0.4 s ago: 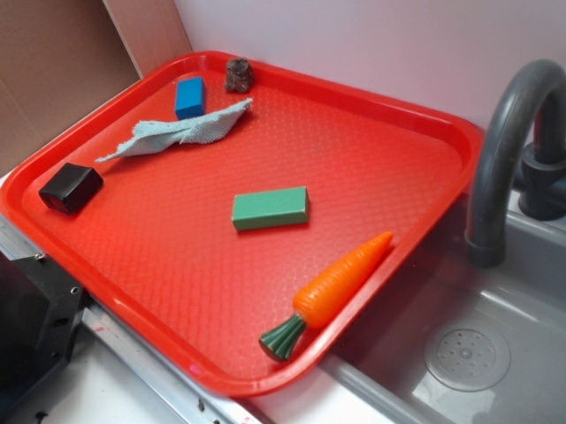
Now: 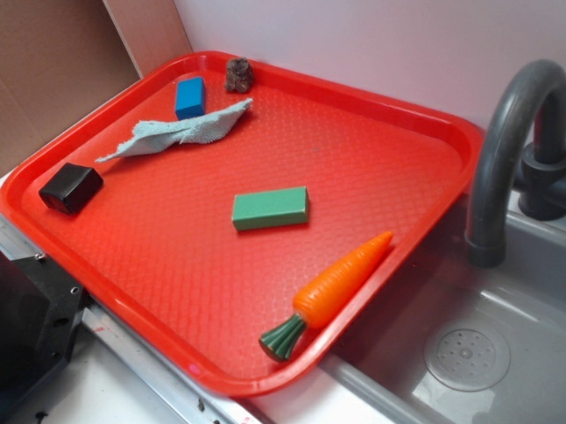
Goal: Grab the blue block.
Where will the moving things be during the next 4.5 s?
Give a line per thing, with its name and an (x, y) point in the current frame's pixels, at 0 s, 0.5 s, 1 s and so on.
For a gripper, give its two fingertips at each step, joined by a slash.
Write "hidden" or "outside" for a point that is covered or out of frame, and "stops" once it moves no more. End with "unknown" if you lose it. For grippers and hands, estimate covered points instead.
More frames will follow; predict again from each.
robot's right gripper: outside outside/(39, 2) (43, 45)/(111, 31) (106, 71)/(166, 62) (138, 83)/(194, 75) (161, 91)/(215, 82) (171, 104)/(223, 96) (176, 108)/(215, 102) (143, 86)/(184, 80) outside

